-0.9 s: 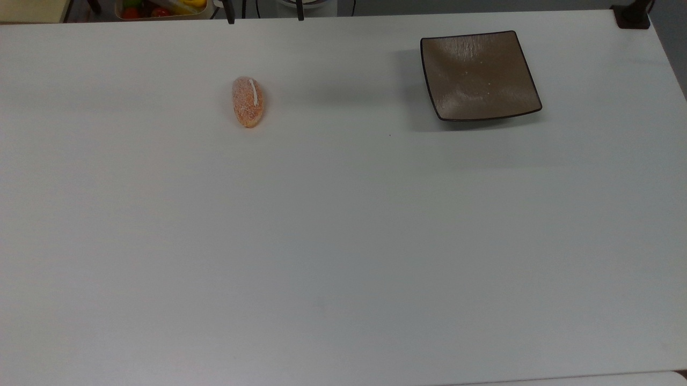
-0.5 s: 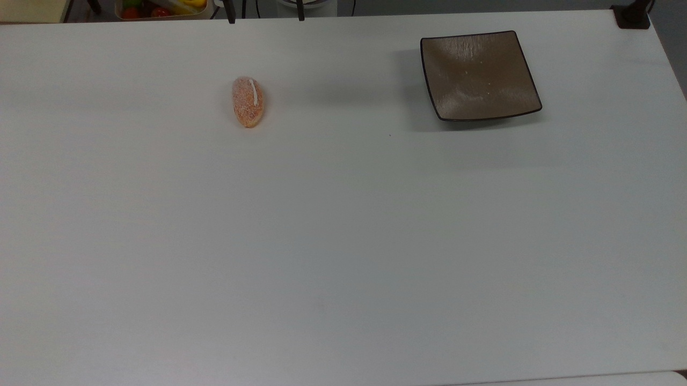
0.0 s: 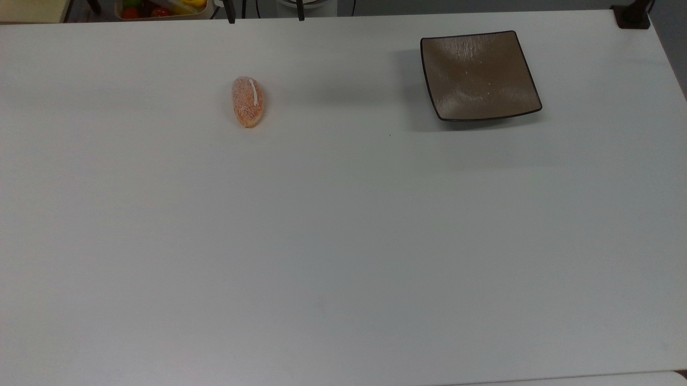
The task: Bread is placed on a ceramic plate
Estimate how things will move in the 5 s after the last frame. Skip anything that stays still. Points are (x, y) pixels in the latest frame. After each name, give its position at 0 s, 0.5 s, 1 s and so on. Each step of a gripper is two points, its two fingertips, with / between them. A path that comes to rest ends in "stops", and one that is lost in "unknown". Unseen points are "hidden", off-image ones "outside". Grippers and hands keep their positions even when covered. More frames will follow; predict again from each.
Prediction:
small bread roll: (248, 102) (248, 102) (248, 102) (248, 102) (248, 102) (248, 102) (248, 102) (248, 102) (247, 102) (246, 102) (238, 75)
gripper: (235, 10)/(298, 8) (237, 14)/(299, 11) (262, 21)/(318, 17) (252, 34)/(301, 31) (225, 42)/(271, 36) (212, 73)/(257, 67) (218, 92)/(261, 86) (223, 102)/(265, 95) (230, 105)/(261, 100) (240, 105)/(252, 103) (235, 75)/(245, 74)

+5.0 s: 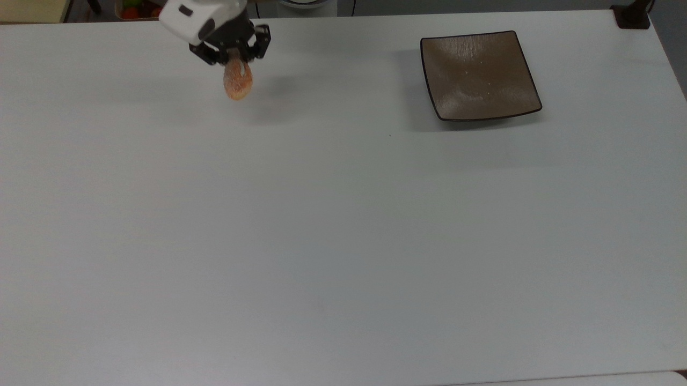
small bread roll: (237, 73) (254, 45) (334, 26) (419, 14) (465, 38) (482, 73) (481, 78) stops
gripper: (235, 71)/(245, 70) (248, 41)/(259, 38) (324, 21)/(334, 18) (409, 5)/(419, 1) (454, 36)/(463, 32) (472, 75)/(482, 71) (461, 86)/(493, 75) (467, 73)/(508, 60) (409, 2)/outside outside (255, 2)/outside

